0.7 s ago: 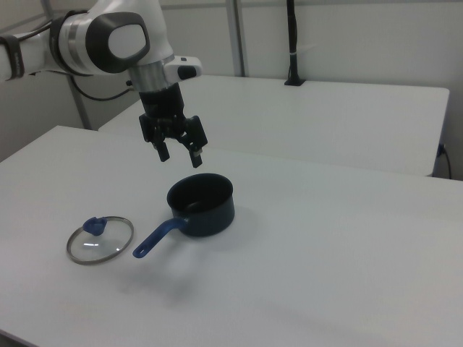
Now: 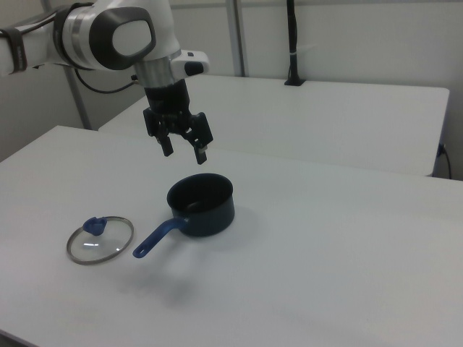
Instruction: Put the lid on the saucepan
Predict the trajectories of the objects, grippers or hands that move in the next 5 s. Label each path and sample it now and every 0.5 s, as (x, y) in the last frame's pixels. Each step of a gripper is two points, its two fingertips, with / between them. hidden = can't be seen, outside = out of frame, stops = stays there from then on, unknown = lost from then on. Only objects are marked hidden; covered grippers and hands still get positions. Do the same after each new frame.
glass lid with blue knob: (100, 239) (100, 239) (100, 239) (100, 239) (100, 239) (99, 239) (99, 239) (102, 231) (112, 210) (123, 192) (155, 191)
gripper: (202, 162)/(172, 155) (193, 161)/(161, 155) (149, 158)/(118, 155) (98, 190)/(68, 189) (101, 219)/(72, 218) (108, 224)/(80, 222) (108, 228)/(82, 227) (109, 229)/(89, 228) (107, 220)/(87, 219) (131, 179)/(112, 176) (174, 173)/(157, 168)

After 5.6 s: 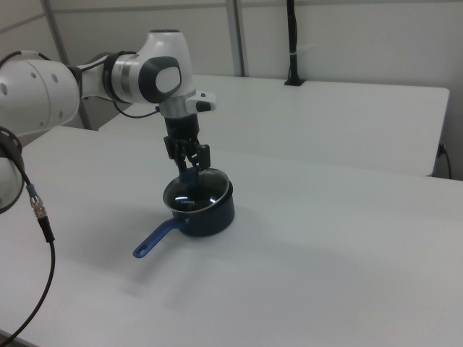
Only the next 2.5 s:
gripper: (201, 183)/(186, 177) (203, 182)/(189, 176) (204, 185)/(189, 179) (206, 181)/(184, 172) (189, 168)/(161, 161) (187, 169)/(159, 161)

